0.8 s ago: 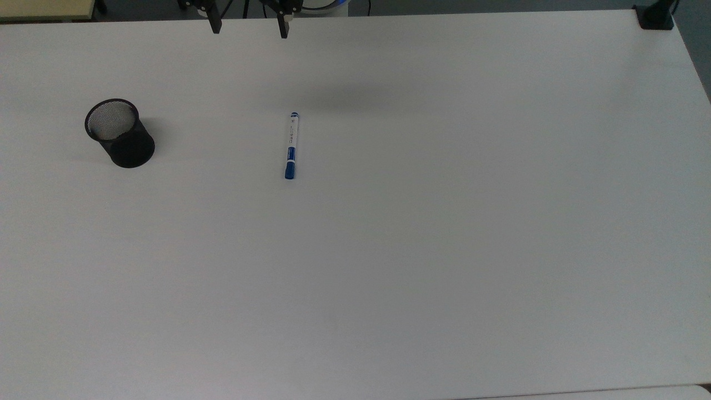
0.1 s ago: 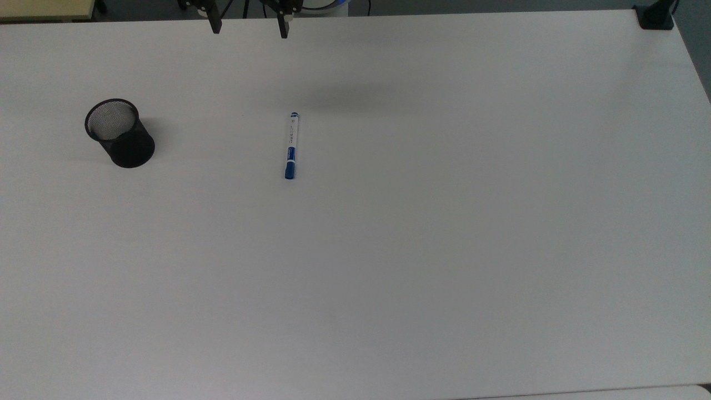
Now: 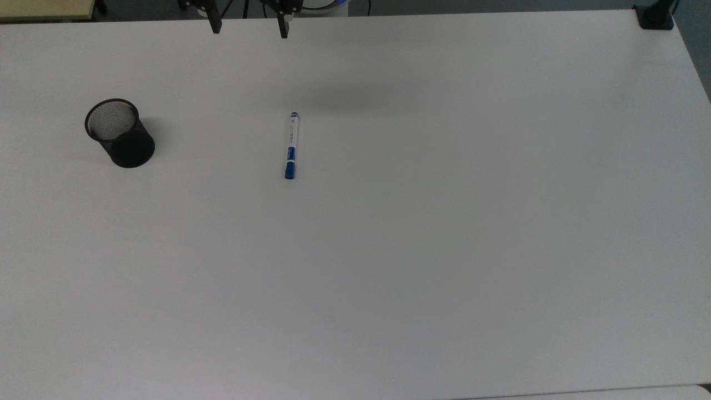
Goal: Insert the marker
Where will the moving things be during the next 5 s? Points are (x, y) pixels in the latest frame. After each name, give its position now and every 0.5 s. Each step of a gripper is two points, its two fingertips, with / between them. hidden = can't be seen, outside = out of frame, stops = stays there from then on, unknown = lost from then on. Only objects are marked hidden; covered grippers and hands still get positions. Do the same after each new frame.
blue and white marker: (292, 146) (292, 146) (292, 146) (292, 146) (292, 146) (292, 146) (292, 147) (257, 137) (166, 115) (111, 109) (97, 110)
gripper: (220, 31)/(282, 34) (220, 35)/(283, 34) (225, 63)/(284, 60) (244, 125)/(297, 127) (266, 160)/(312, 165) (278, 170)/(303, 175) (285, 176)/(292, 178) (258, 172)/(267, 174) (130, 122)/(140, 125) (82, 125)/(92, 127) (76, 126)/(86, 128)

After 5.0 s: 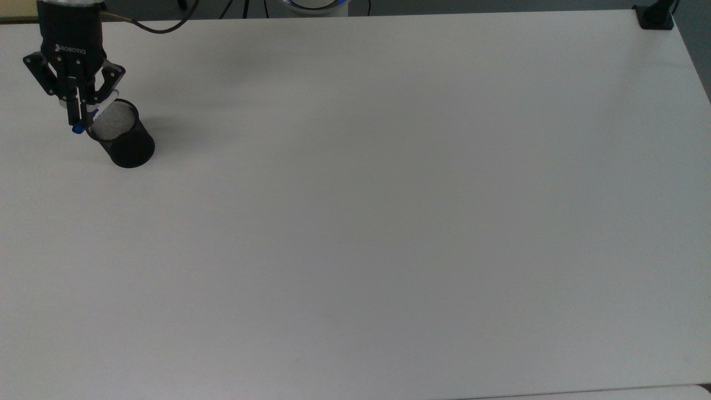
blue and white marker: (97, 110) (92, 120) (93, 127) (100, 129) (107, 129) (115, 131) stops
gripper: (76, 126)/(86, 128) (68, 139)/(78, 141) (73, 142)/(83, 144) (77, 144)/(86, 146) (87, 144)/(96, 146) (74, 135)/(96, 141) (51, 115)/(107, 131) (73, 82)/(131, 86) (112, 41)/(168, 36) (167, 10)/(227, 16) (197, 38)/(259, 49)

